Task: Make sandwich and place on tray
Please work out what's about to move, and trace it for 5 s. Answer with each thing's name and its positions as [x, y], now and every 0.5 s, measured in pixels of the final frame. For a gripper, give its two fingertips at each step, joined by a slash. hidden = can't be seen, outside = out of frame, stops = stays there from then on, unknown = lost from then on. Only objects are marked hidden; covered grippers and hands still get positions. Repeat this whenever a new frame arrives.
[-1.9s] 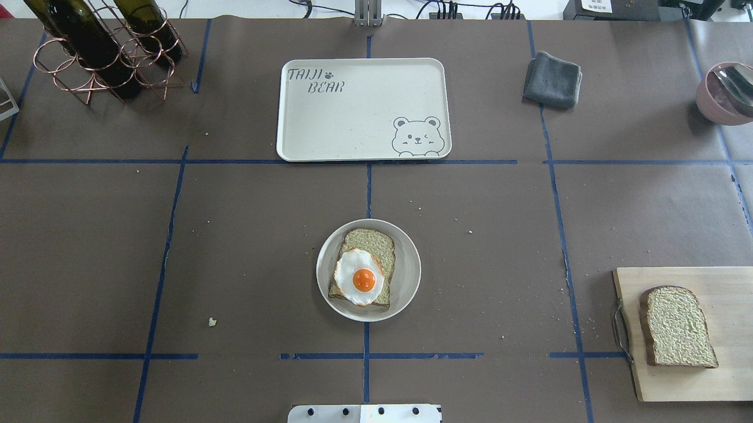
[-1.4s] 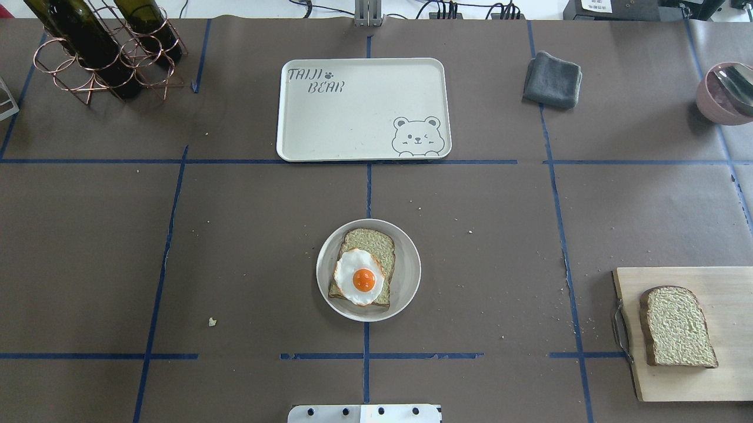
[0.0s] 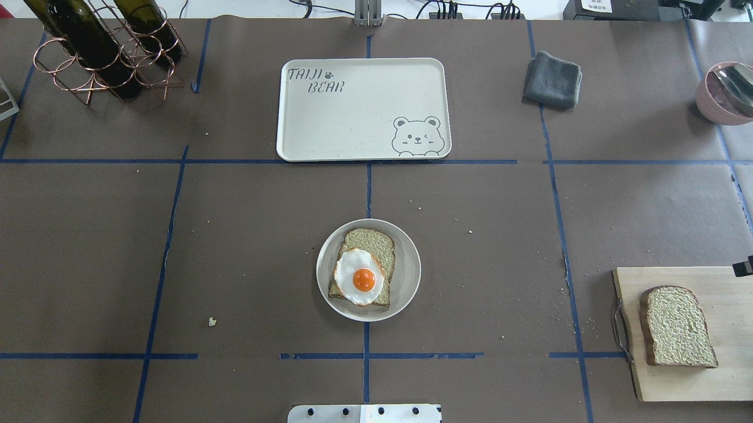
bread slice: [678, 328] [678, 328] [678, 328] [678, 328] [670, 327] [632, 318] [513, 293] [424, 279] [363, 273] [363, 265] [362, 264]
robot's right gripper: [732, 273]/outside [686, 307]/[725, 306] [687, 320]/[721, 323] [685, 322]/[703, 324] [682, 323]/[690, 324] [649, 314]/[655, 314] [541, 291]/[544, 292] [418, 278]/[423, 279] [383, 272]/[388, 273] [385, 261]/[390, 262] [382, 260]/[391, 262]

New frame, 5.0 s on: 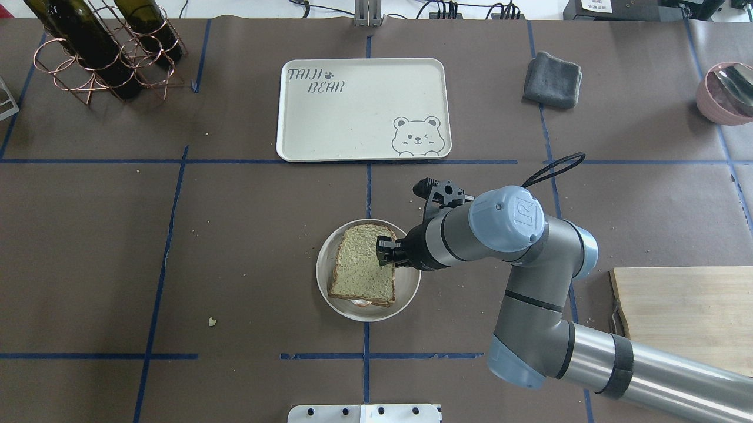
bread slice: [362, 264] [362, 264] [362, 264] [362, 264] [362, 264] [362, 264] [362, 264] [363, 263] [369, 254] [374, 235] [372, 164]
round white plate: [368, 270] [368, 270] [368, 270] [368, 270] [368, 270] [368, 270] [368, 270] [369, 269] [374, 260] [378, 241] [375, 171]
bread slice: [364, 268] [364, 268] [364, 268] [364, 268] [364, 268] [364, 268] [364, 268] [364, 267] [370, 259] [374, 241] [372, 174]
fried egg: [359, 277] [359, 277] [359, 277] [359, 277] [359, 277] [359, 277] [359, 277] [359, 276] [365, 267] [371, 249] [371, 180]
robot's left gripper: outside outside [71, 204]/[99, 200] [218, 254]/[251, 244] [292, 284]/[322, 276] [307, 286]/[325, 282] [314, 285]/[327, 282] [320, 284]/[330, 281] [326, 282]/[333, 280] [338, 256]/[339, 255] [343, 193]/[345, 192]
robot's right gripper: [383, 260]/[391, 262] [384, 236]/[418, 247] [468, 198]/[512, 214] [532, 189]/[576, 200] [537, 190]/[581, 200] stops

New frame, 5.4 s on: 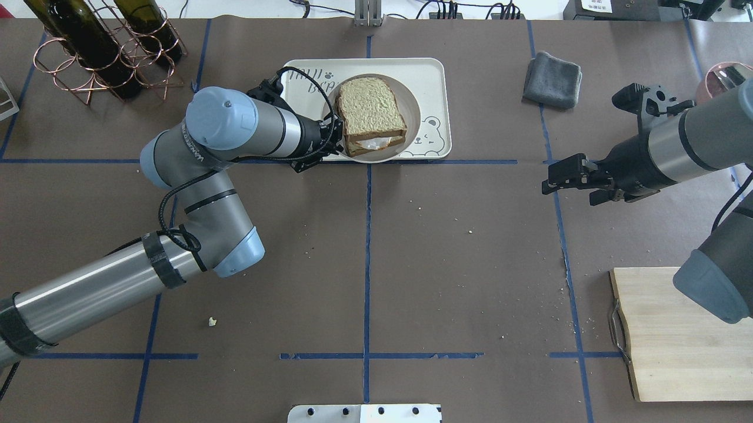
bread slice: [371, 109] [365, 100] [359, 91] stops
round white plate: [373, 118] [368, 109] [363, 101] stops
bread slice: [371, 121] [366, 113] [362, 104] stops
fried egg: [371, 126] [367, 116] [363, 107] stops
robot's left gripper: [339, 141]/[340, 140] [338, 123]/[339, 122] [332, 128]/[338, 121] [284, 145]/[297, 134] [165, 175]/[181, 172] outside/[3, 190] outside outside outside outside outside
robot's right gripper: [544, 189]/[588, 200] [544, 189]/[588, 199] [544, 189]/[588, 199] [565, 176]/[609, 186] [667, 146]/[713, 148] outside outside outside outside outside outside

